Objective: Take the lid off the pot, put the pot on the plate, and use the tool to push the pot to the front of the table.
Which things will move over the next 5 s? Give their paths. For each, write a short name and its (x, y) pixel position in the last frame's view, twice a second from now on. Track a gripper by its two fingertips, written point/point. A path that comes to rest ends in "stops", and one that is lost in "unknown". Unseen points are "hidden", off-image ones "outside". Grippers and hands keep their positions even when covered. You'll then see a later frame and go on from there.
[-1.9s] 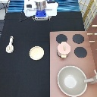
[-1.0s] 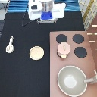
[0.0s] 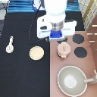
pink pot lid: (64, 48) (64, 48) (64, 48) (64, 48) (64, 48) (64, 46) (64, 41) (64, 37) (63, 33) (62, 32) (60, 34)
gripper: (49, 40)/(62, 39) (57, 45)/(69, 44) (61, 46)/(72, 45) (59, 47)/(70, 46) (59, 48)/(68, 48) (63, 48)/(66, 48) (65, 44)/(66, 44) (64, 36)/(66, 36) (63, 32)/(64, 32) (61, 31)/(62, 31) (60, 33)/(61, 33)

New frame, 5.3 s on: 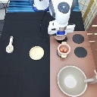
pink pot lid: (60, 35) (60, 36) (60, 37) (60, 38) (60, 38) (60, 38) hidden hidden hidden hidden hidden
gripper: (60, 35)/(61, 35) (60, 36)/(61, 36) (59, 35)/(65, 35) (57, 33)/(68, 32) (57, 35)/(68, 35) (55, 42)/(67, 42) (52, 46)/(62, 47) (51, 48)/(62, 49) (52, 49)/(62, 49) (55, 49)/(60, 49) (58, 49)/(59, 49)

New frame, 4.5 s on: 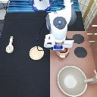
pink pot with cream handles: (63, 50) (64, 50) (64, 50) (64, 50) (59, 48) (48, 48) (39, 48) (36, 49) (33, 50) (34, 51) (35, 52)
gripper: (55, 49)/(60, 49) (58, 49)/(59, 49) (58, 49)/(59, 49) (57, 48)/(59, 48) (51, 46)/(53, 46) (42, 45)/(43, 45) (30, 45)/(31, 45) (21, 46)/(22, 46) (24, 49)/(26, 49) (28, 50)/(30, 50) (28, 52)/(29, 52)

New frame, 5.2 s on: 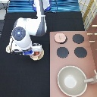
gripper: (29, 52)/(30, 52) (30, 52)/(32, 52) (30, 51)/(32, 51) (30, 51)/(32, 51) (26, 50)/(33, 50) (18, 45)/(29, 45) (8, 42)/(20, 43) outside/(11, 40) outside/(8, 37) (4, 36)/(14, 36) (5, 35)/(14, 35)

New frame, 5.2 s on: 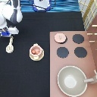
cream slotted spatula: (10, 45) (10, 45) (10, 45) (10, 45) (9, 45) (9, 42) (17, 39) (26, 36) (35, 33) (37, 30) (37, 33)
gripper: (4, 35)/(13, 35) (5, 37)/(14, 37) (6, 40)/(15, 39) (8, 40)/(13, 40) (9, 40)/(11, 40) (9, 37)/(11, 37) (16, 33)/(19, 33) (25, 31)/(27, 31) (34, 28)/(36, 27) (37, 24)/(39, 24) (36, 27)/(38, 27)

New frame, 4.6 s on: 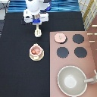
pink pot with cream handles: (36, 52) (36, 52) (35, 55) (34, 60) (33, 67) (32, 73) (30, 79) (29, 85) (28, 89) (27, 90) (27, 90)
round cream plate: (37, 54) (37, 54) (36, 57) (35, 62) (34, 67) (33, 73) (32, 79) (31, 85) (30, 88) (29, 90) (29, 90)
cream slotted spatula: (38, 29) (37, 34) (36, 40) (36, 46) (35, 52) (34, 57) (32, 63) (31, 68) (32, 72) (33, 70) (34, 63)
gripper: (37, 24)/(39, 24) (36, 28)/(38, 28) (36, 36)/(38, 36) (35, 41)/(37, 41) (34, 46)/(36, 46) (33, 51)/(35, 51) (32, 56)/(34, 56) (31, 61)/(34, 61) (31, 65)/(33, 65) (33, 62)/(35, 62) (33, 55)/(35, 55)

